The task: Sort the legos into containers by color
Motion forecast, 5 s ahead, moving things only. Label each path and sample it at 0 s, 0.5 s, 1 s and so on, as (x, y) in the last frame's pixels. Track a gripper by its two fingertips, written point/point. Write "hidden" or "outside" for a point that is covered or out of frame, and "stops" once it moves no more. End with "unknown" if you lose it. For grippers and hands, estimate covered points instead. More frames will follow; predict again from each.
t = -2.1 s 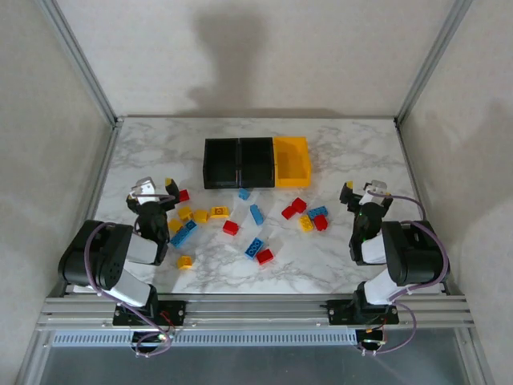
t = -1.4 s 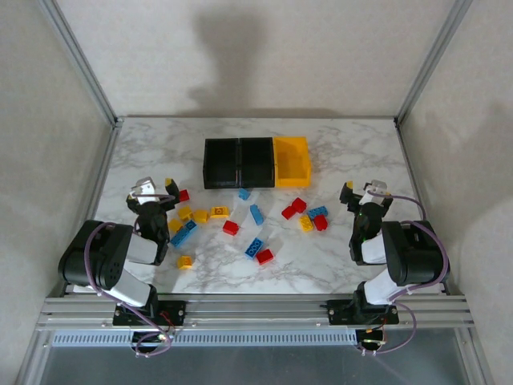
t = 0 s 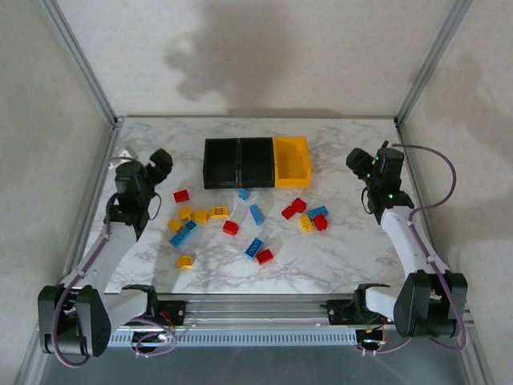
red lego brick: (320, 222) (320, 222) (321, 224) (322, 225) (323, 227) (311, 206) (298, 185) (288, 168) stops
robot's left gripper: (145, 168)/(162, 153) (211, 204)/(226, 198) (227, 222)/(243, 219) (227, 220)/(243, 217) (226, 221)/(242, 217) (226, 210)/(242, 204) (223, 205)/(238, 199) (222, 205)/(237, 198) (221, 205)/(236, 198) (219, 211)/(234, 203) (220, 211)/(234, 205)
robot's right gripper: (356, 154)/(372, 165) (323, 198)/(339, 204) (316, 216)/(333, 221) (313, 221)/(327, 224) (319, 222)/(326, 224) (306, 176)/(314, 178) (288, 162)/(295, 163) (285, 163)/(293, 165) (285, 159)/(296, 161) (291, 169)/(303, 170) (275, 198)/(287, 198)

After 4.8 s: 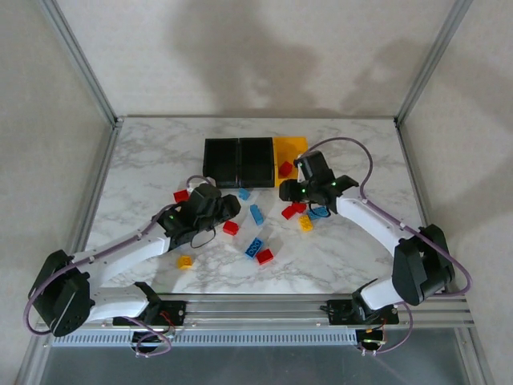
long blue lego brick: (256, 214) (256, 209) (255, 205) (254, 200) (254, 188) (255, 177) (255, 170) stops
robot's left gripper: (221, 210)/(235, 203) (213, 216)/(227, 209) (206, 220)/(221, 213) (207, 216)/(222, 208) (211, 206)/(225, 198) (209, 205)/(222, 196) (205, 208)/(218, 200) (191, 215)/(205, 206) (167, 219)/(180, 209) (168, 227)/(179, 218) (169, 228)/(177, 223)
robot's right gripper: (283, 192)/(295, 193) (258, 213)/(270, 212) (252, 212)/(259, 211) (251, 195)/(256, 194) (252, 159)/(257, 159) (253, 164)/(260, 164) (253, 164)/(262, 164) (253, 156)/(264, 156) (260, 194)/(272, 193) stops

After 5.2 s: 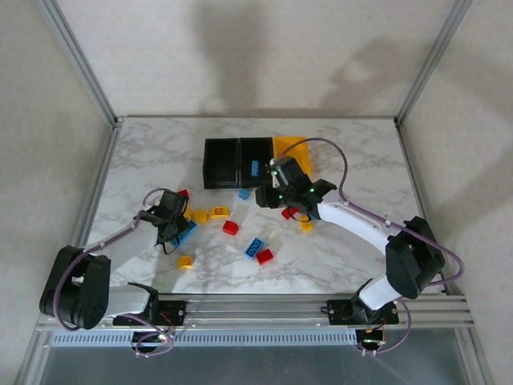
robot's left gripper: (169, 228)/(176, 223) (168, 216)/(176, 211) (194, 182)/(201, 177) (215, 165)/(222, 162) (220, 168)/(227, 166) (220, 170)/(228, 168) (218, 171)/(229, 167) (218, 159)/(231, 155) (226, 196)/(240, 193) (225, 202)/(239, 199) (225, 202)/(239, 199)
robot's right gripper: (259, 197)/(270, 195) (246, 216)/(255, 213) (247, 213)/(256, 210) (261, 200)/(272, 200) (262, 200)/(273, 200) (264, 199)/(275, 199) (265, 200)/(277, 200) (277, 197)/(292, 198) (291, 198)/(308, 203) stops

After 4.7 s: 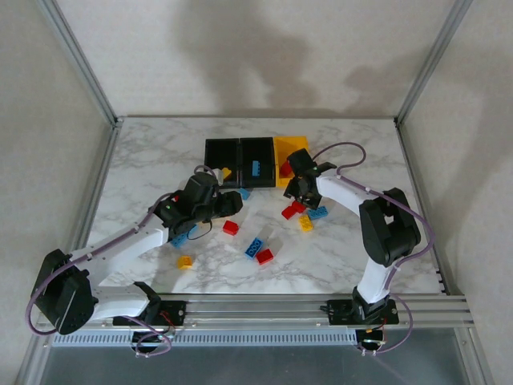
red lego brick: (299, 205) (297, 205) (295, 205) (296, 194) (297, 175) (298, 164) (298, 167) stops
robot's left gripper: (225, 202)/(239, 200) (225, 202)/(239, 199) (225, 203)/(239, 201) (226, 203)/(239, 200) (229, 197)/(243, 193) (231, 195)/(244, 191) (231, 195)/(244, 191) (231, 195)/(245, 191) (231, 195)/(244, 191) (231, 195)/(244, 191) (225, 199)/(239, 195)
robot's right gripper: (292, 196)/(308, 203) (292, 199)/(305, 206) (291, 200)/(302, 205) (293, 196)/(303, 201) (295, 158)/(304, 162) (295, 160)/(304, 163) (294, 163)/(303, 166) (290, 164)/(302, 168) (290, 165)/(302, 168) (291, 162)/(304, 166) (290, 160)/(304, 164)

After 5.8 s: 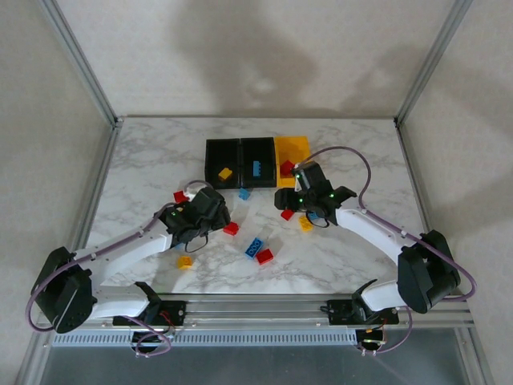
long blue lego brick: (180, 237) (180, 237) (180, 237) (181, 240) (186, 244) (193, 238) (208, 217) (238, 189) (259, 172) (264, 169) (264, 171)
robot's left gripper: (207, 219)/(223, 214) (164, 232)/(187, 218) (167, 229)/(190, 215) (176, 236)/(197, 223) (184, 240)/(195, 235) (189, 234)/(197, 230) (205, 210)/(213, 207) (237, 181)/(245, 179) (260, 163)/(267, 161) (262, 164)/(269, 163) (259, 166)/(268, 164)
robot's right gripper: (278, 200)/(292, 201) (277, 201)/(290, 201) (278, 202)/(291, 203) (278, 202)/(291, 203) (278, 203)/(290, 204) (277, 204)/(289, 204) (266, 204)/(277, 203) (279, 196)/(290, 196) (288, 193)/(300, 195) (294, 191)/(306, 194) (295, 192)/(307, 194)

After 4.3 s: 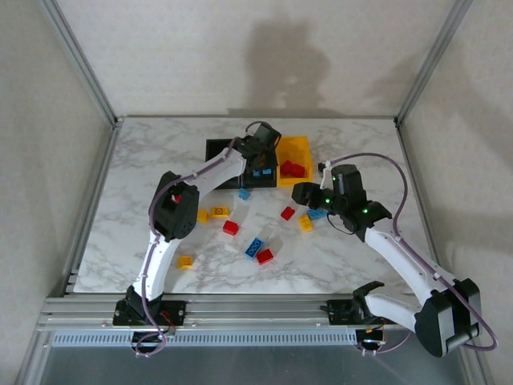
robot's left gripper: (263, 162)/(270, 161) (260, 165)/(268, 164) (258, 167)/(269, 164) (259, 159)/(272, 156) (223, 190)/(240, 186) (211, 208)/(229, 203) (203, 216)/(219, 200) (195, 220)/(204, 198) (198, 225)/(204, 205) (201, 220)/(205, 209) (201, 212)/(204, 204)

